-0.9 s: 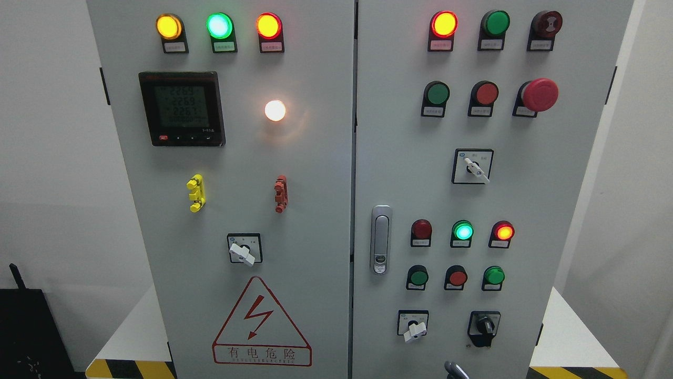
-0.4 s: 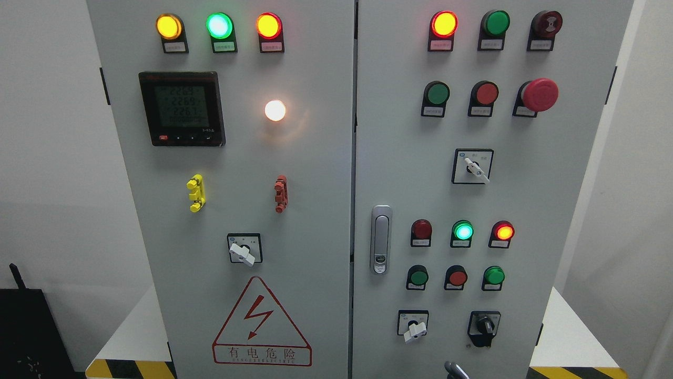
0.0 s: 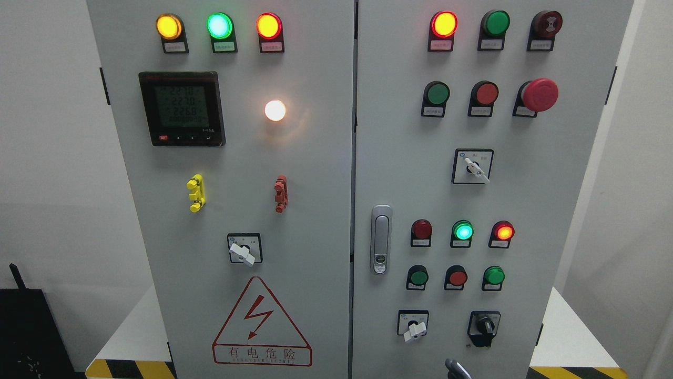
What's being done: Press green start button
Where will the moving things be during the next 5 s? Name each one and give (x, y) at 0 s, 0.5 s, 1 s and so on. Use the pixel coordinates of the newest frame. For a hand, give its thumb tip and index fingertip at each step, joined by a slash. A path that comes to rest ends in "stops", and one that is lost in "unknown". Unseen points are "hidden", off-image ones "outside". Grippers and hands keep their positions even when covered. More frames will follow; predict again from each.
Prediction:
robot hand: (444, 378)/(448, 361) (445, 378)/(455, 344) (445, 378)/(459, 324) (440, 368)/(461, 304) (433, 353)/(458, 292) (424, 345)/(446, 287) (415, 337)/(434, 281) (411, 334)/(425, 280) (408, 333)/(422, 279) (405, 333)/(419, 278) (403, 333)/(415, 279)

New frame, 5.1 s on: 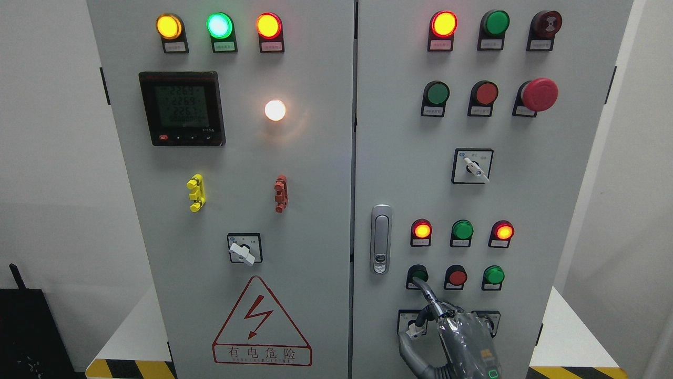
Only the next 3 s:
robot hand: (403, 333)/(414, 279) (410, 334)/(421, 282) (421, 338)/(432, 289) (434, 342)/(445, 298) (443, 345)/(453, 303) (444, 357)/(445, 310) (446, 364)/(443, 316)

